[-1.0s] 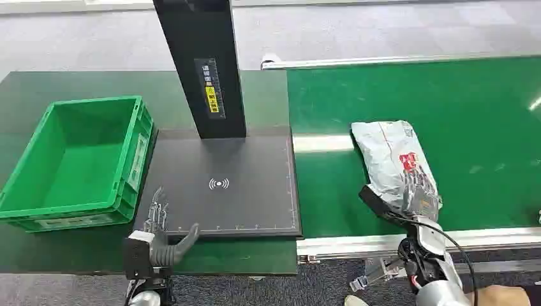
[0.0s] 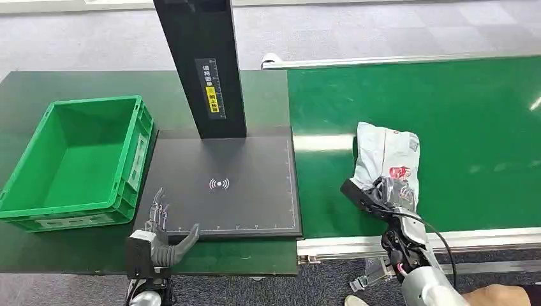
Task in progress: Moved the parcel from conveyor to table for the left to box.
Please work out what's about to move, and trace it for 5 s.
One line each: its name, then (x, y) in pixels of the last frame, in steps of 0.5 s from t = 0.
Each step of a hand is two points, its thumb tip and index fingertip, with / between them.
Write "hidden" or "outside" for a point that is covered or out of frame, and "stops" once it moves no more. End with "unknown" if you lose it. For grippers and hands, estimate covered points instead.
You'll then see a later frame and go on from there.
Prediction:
white plastic parcel with red print: (386, 167) (342, 166) (295, 166) (241, 174) (197, 185) (195, 204) (194, 212) (196, 213) (210, 214) (214, 210) (171, 180)
left robot hand: (197, 225)/(161, 188) (179, 216)/(139, 182) (162, 208)/(118, 177) (150, 205)/(102, 177) (138, 204)/(87, 178) (128, 210)/(73, 184) (116, 213)/(59, 185) (178, 224)/(145, 179) (221, 228)/(206, 180) (221, 205)/(219, 183) (169, 161)/(171, 153)
right robot hand: (375, 187)/(380, 178) (331, 170)/(336, 156) (285, 157)/(289, 140) (229, 162)/(233, 146) (189, 167)/(191, 146) (205, 176)/(209, 123) (256, 175)/(266, 107) (291, 179)/(304, 114) (302, 188)/(316, 123) (311, 192)/(327, 128) (319, 192)/(337, 133)

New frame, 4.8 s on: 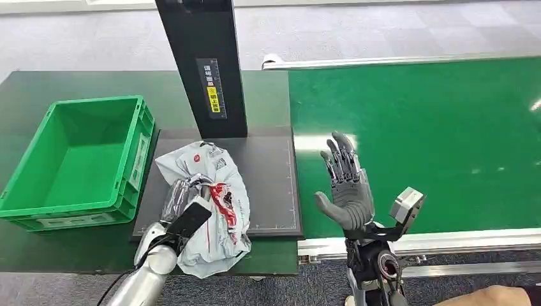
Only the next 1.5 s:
white plastic parcel with red print: (205, 208) (118, 137) (84, 118) (49, 99)
left robot hand: (207, 188)/(207, 178) (112, 122)/(117, 115) (62, 95)/(65, 87) (12, 68)/(14, 59)
right robot hand: (317, 194)/(333, 133) (321, 190)/(342, 134) (319, 200)/(339, 147) (317, 210)/(336, 161)

